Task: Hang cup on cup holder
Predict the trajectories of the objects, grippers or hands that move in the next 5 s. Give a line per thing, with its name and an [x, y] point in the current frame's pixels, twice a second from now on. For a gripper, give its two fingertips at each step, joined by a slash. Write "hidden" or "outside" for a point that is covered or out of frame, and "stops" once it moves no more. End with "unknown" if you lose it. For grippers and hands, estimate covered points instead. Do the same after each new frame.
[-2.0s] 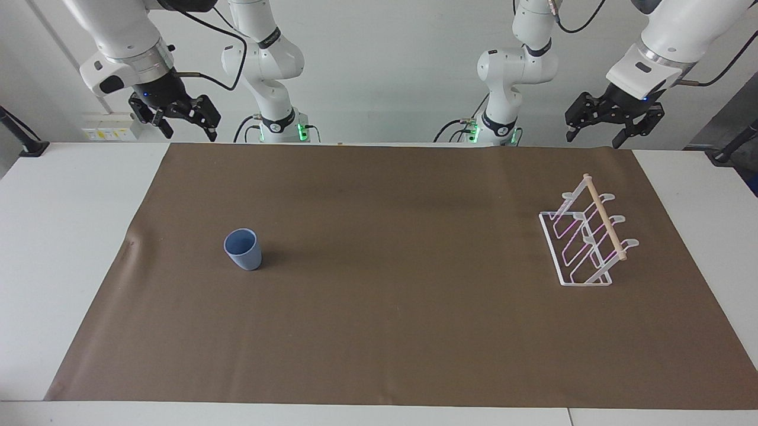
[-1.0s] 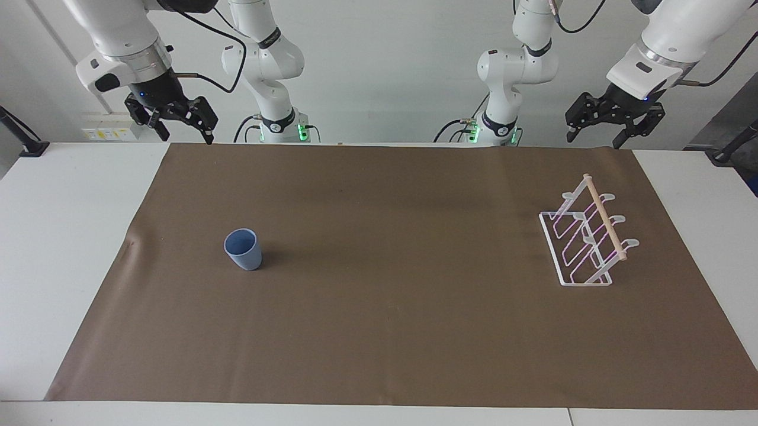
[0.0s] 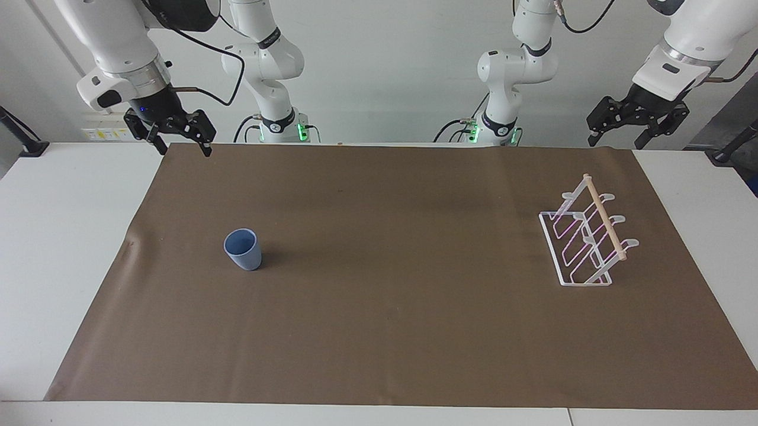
blue plastic cup: [243, 250] [243, 250] [243, 250] [243, 250] [243, 250] [243, 247] [256, 236] [302, 214] [333, 188] [355, 158] [379, 151]
robot's left gripper: [594, 143]/[638, 145] [594, 143]/[638, 145] [594, 143]/[638, 145] [594, 143]/[638, 145] [594, 143]/[638, 145] [594, 143]/[638, 145] [594, 143]/[638, 145] [594, 143]/[638, 145] [591, 144]/[634, 144] [538, 159]/[568, 151] [498, 158]/[507, 142]
robot's right gripper: [166, 150]/[207, 152] [184, 211]/[222, 211] [199, 244]/[235, 240] [204, 244]/[239, 240] [217, 247]/[232, 245] [226, 246]/[228, 246] [245, 234]/[247, 233] [288, 215]/[289, 214] [326, 180]/[327, 178] [341, 155]/[341, 154] [367, 162]/[367, 161]

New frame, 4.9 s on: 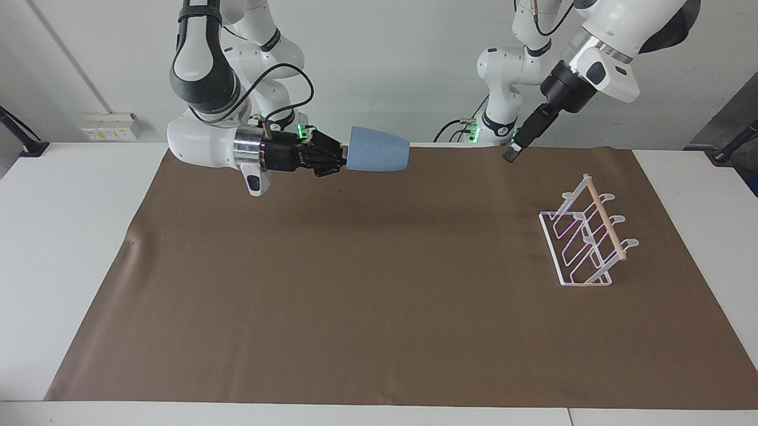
blue plastic cup: [378, 150] [384, 155] [385, 155] [386, 155] [386, 156] [389, 159] [404, 169] [441, 191] [516, 217] [571, 231] [599, 237]
robot's left gripper: [506, 158]/[518, 144] [449, 168]/[451, 143] [410, 171]/[407, 143] [386, 168]/[384, 139] [388, 174]/[385, 149] [389, 172]/[386, 148] [403, 180]/[399, 157] [440, 204]/[436, 183] [521, 228]/[516, 209] [597, 246]/[593, 225] [618, 251]/[614, 229]
robot's right gripper: [364, 161]/[364, 160] [369, 165]/[369, 164] [369, 165]/[370, 164] [372, 165]/[372, 163] [370, 168]/[371, 167] [372, 167]/[372, 166] [371, 170]/[371, 157] [342, 190]/[351, 169] [293, 217]/[319, 204] [239, 222]/[274, 219] [213, 190]/[252, 193]

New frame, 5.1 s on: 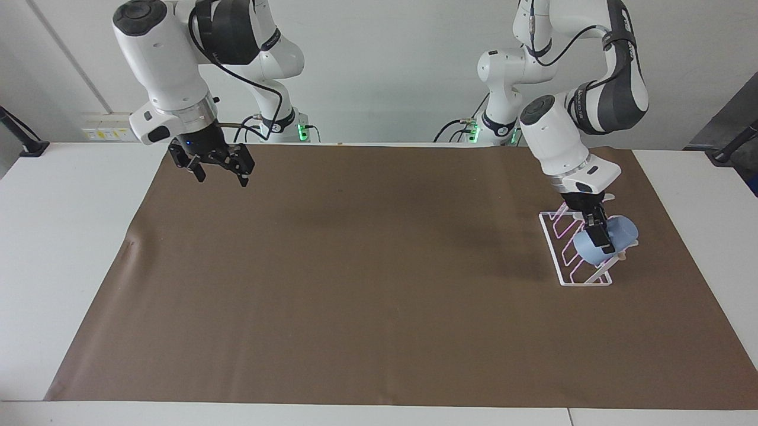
blue plastic cup: [605, 239] [609, 239] [604, 239] [576, 251] stops
robot's left gripper: [613, 251]/[609, 230] [615, 250]/[612, 229] [611, 251]/[607, 231] [611, 250]/[607, 226] [606, 250]/[608, 224] [576, 229]/[598, 204] [576, 184]/[615, 173] [571, 167]/[614, 164] [587, 156]/[631, 158] [593, 138]/[637, 139] [589, 137]/[633, 140]
robot's right gripper: [205, 180]/[244, 184] [164, 151]/[203, 157] [160, 150]/[201, 156] [172, 151]/[214, 156] stops

